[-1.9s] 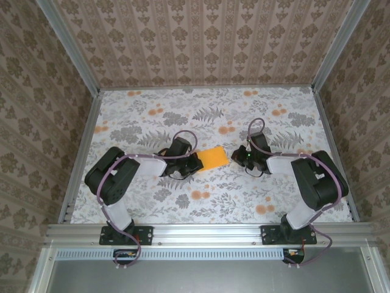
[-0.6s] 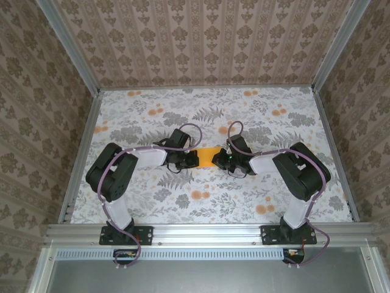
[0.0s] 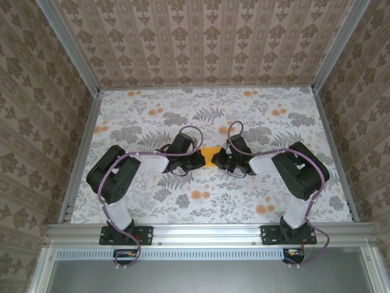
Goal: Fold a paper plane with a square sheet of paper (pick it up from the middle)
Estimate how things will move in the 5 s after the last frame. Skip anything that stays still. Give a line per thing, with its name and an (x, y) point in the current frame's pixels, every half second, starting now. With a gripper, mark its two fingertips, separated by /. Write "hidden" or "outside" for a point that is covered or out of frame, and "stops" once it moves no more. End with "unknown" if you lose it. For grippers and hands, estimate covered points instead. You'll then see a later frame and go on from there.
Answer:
orange paper sheet: (204, 157) (204, 157) (204, 157) (204, 157) (204, 157) (204, 158) (202, 162) (211, 174) (211, 174) (206, 172) (206, 172)
robot's left gripper: (204, 163)/(204, 163) (201, 163)/(201, 163) (188, 163)/(188, 163) (176, 165)/(176, 165) (150, 153)/(161, 146) (133, 161)/(151, 152) (132, 163)/(151, 154) (142, 164)/(160, 156) (156, 164)/(172, 157) (167, 169)/(180, 164) (170, 175)/(181, 169)
robot's right gripper: (212, 161)/(212, 161) (212, 161)/(212, 161) (212, 161)/(212, 161) (213, 161)/(213, 161) (198, 151)/(202, 152) (182, 155)/(188, 156) (183, 172)/(189, 171) (208, 179)/(218, 178) (217, 167)/(226, 169) (208, 161)/(216, 161) (200, 163)/(214, 161)

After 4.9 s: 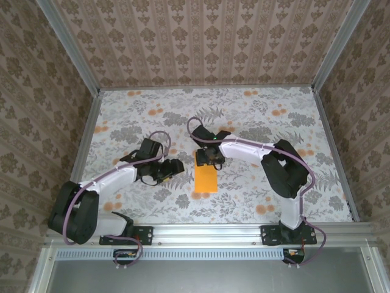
robot's left gripper: (171, 176)/(182, 170) (161, 176)/(171, 168) (159, 175)/(169, 167) (159, 176)/(169, 167) (159, 176)/(169, 167) (159, 176)/(169, 168) (161, 175)/(170, 167) (182, 167)/(190, 161) (189, 168)/(195, 163) (192, 168)/(196, 165) (191, 169)/(194, 167)
robot's right gripper: (202, 162)/(215, 160) (195, 178)/(212, 172) (195, 188)/(212, 182) (196, 188)/(212, 182) (196, 187)/(212, 182) (196, 186)/(212, 182) (198, 186)/(212, 183) (197, 184)/(210, 182) (195, 183)/(207, 182) (195, 183)/(207, 182) (198, 175)/(209, 175)

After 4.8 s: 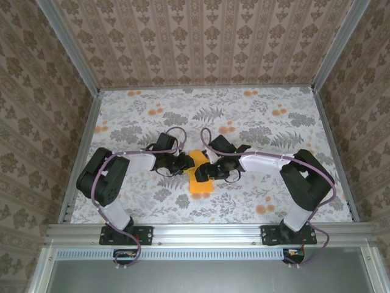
robot's left gripper: (192, 169)/(194, 167) (191, 169)/(194, 167) (191, 170)/(194, 168) (193, 179)/(196, 177) (196, 181)/(199, 179) (199, 177)/(202, 175) (200, 175)/(205, 171) (201, 173)/(205, 169) (200, 175)/(204, 172) stops
robot's right gripper: (197, 179)/(210, 178) (200, 173)/(205, 173) (204, 173)/(208, 172) (204, 172)/(208, 172) (204, 172)/(209, 172) (204, 172)/(209, 172) (204, 170)/(210, 171) (205, 169)/(210, 171) (206, 164)/(211, 167) (209, 171)/(215, 173) (209, 175)/(212, 176)

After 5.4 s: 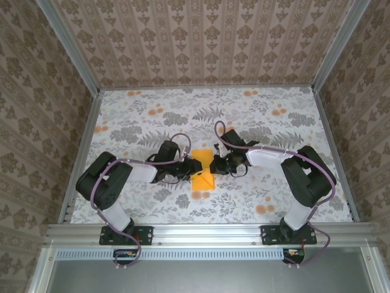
robot's right gripper: (210, 172)/(211, 172) (211, 171)/(212, 172) (211, 172)/(213, 172) (212, 173)/(213, 173) (212, 173)/(213, 174) (212, 174)/(213, 174) (212, 174)/(214, 174) (212, 170)/(216, 171) (207, 177)/(208, 177) (208, 183)/(208, 183) (209, 186)/(210, 186)

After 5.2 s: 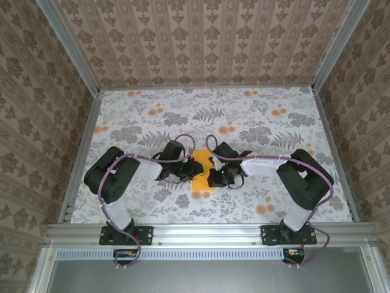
robot's left gripper: (202, 174)/(204, 173) (202, 174)/(203, 173) (202, 174)/(203, 173) (202, 174)/(204, 173) (203, 175)/(205, 173) (204, 178)/(206, 177) (197, 174)/(198, 173) (186, 167)/(188, 166) (199, 171)/(200, 170) (198, 173)/(199, 173) (198, 174)/(199, 174)
robot's right gripper: (210, 186)/(210, 186) (214, 187)/(214, 187) (207, 183)/(207, 183) (211, 186)/(211, 186) (210, 186)/(211, 186) (210, 186)/(211, 186) (211, 186)/(211, 186) (211, 186)/(211, 186) (211, 186)/(211, 186) (213, 188)/(213, 188) (204, 179)/(204, 179)

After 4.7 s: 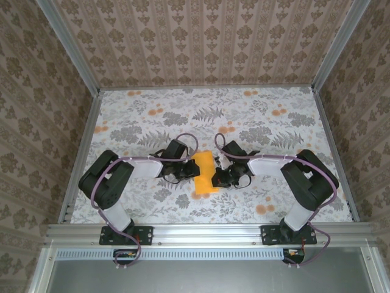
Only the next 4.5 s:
robot's left gripper: (198, 174)/(199, 174) (198, 174)/(199, 174) (197, 174)/(198, 174) (197, 174)/(198, 174) (193, 166)/(201, 164) (183, 169)/(196, 162) (182, 168)/(197, 159) (181, 169)/(197, 160) (185, 168)/(199, 161) (194, 167)/(203, 162)
robot's right gripper: (212, 187)/(212, 187) (203, 180)/(203, 180) (209, 183)/(209, 183) (218, 189)/(218, 189) (215, 177)/(222, 178) (208, 166)/(214, 167) (206, 168)/(213, 169) (207, 168)/(213, 169) (208, 171)/(209, 171) (212, 166)/(212, 166)

